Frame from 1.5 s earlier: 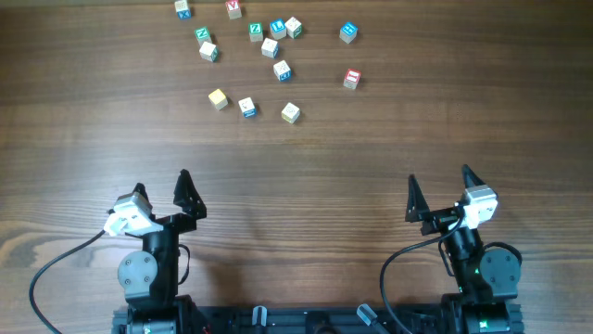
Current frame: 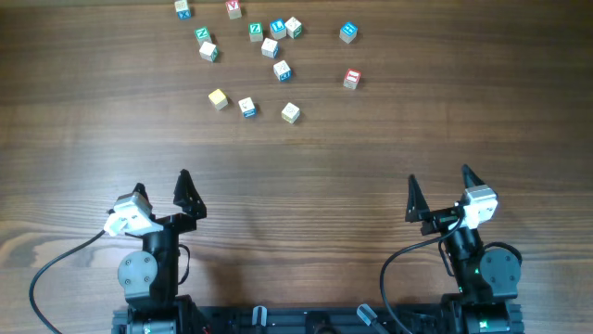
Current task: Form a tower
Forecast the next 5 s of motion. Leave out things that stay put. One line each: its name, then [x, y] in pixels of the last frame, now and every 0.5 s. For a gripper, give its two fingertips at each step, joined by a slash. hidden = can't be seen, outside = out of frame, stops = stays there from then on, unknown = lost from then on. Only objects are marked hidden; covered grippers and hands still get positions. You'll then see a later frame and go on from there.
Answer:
robot's left gripper: [142, 185]/[183, 172] [142, 185]/[183, 172] [142, 185]/[183, 172] [142, 185]/[183, 172] [141, 185]/[182, 172] [140, 185]/[181, 172] [108, 170]/[164, 176] [84, 166]/[148, 178] [119, 60]/[169, 53] [178, 55]/[198, 41] [186, 40]/[187, 40]

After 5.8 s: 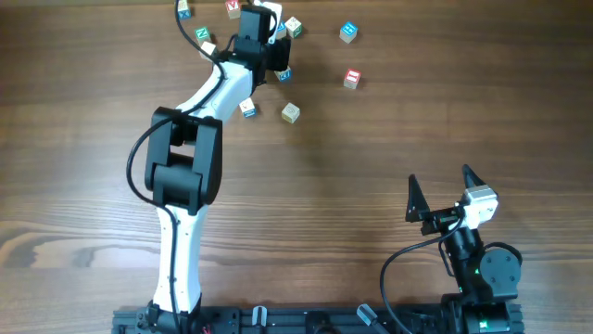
robot's left gripper: [260, 40]/[286, 46] [267, 42]/[282, 46] [269, 42]/[276, 43] [227, 46]/[237, 45] [258, 150]/[267, 149] [271, 168]/[280, 166] [269, 172]/[286, 168] [272, 166]/[281, 165] [252, 154]/[287, 153] [237, 81]/[246, 79] [240, 104]/[254, 101]

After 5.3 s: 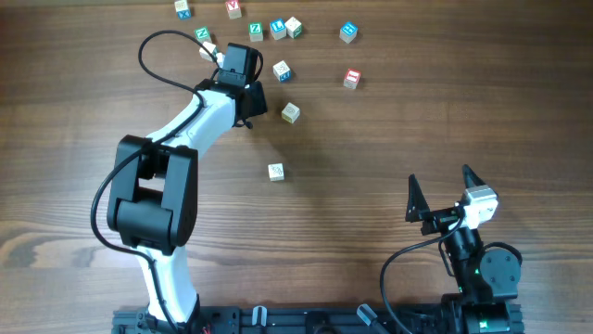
robot's left gripper: [240, 104]/[254, 101] [240, 107]/[254, 104] [240, 105]/[254, 102] [238, 96]/[245, 95] [257, 118]/[265, 118] [271, 163]/[279, 162] stops

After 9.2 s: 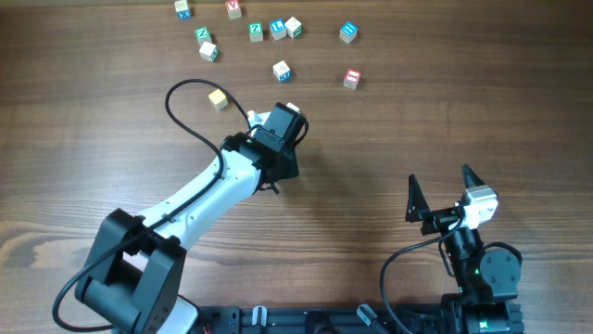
robot's left gripper: [265, 166]/[287, 162] [254, 158]/[286, 152] [222, 42]/[223, 42] [191, 54]/[233, 39] [203, 84]/[241, 71] [193, 88]/[230, 74] [213, 96]/[255, 84] [217, 124]/[259, 109] [225, 125]/[268, 114] [261, 171]/[303, 166] [272, 172]/[286, 170]

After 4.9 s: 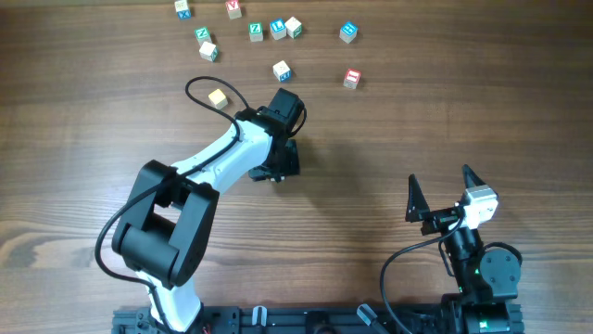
robot's left gripper: [269, 172]/[290, 170] [274, 171]/[284, 170] [257, 169]/[298, 171] [253, 145]/[297, 146] [207, 102]/[250, 94] [228, 88]/[229, 88] [231, 66]/[231, 66] [241, 76]/[242, 76] [254, 83]/[261, 82] [268, 104]/[297, 107] [280, 112]/[300, 117]

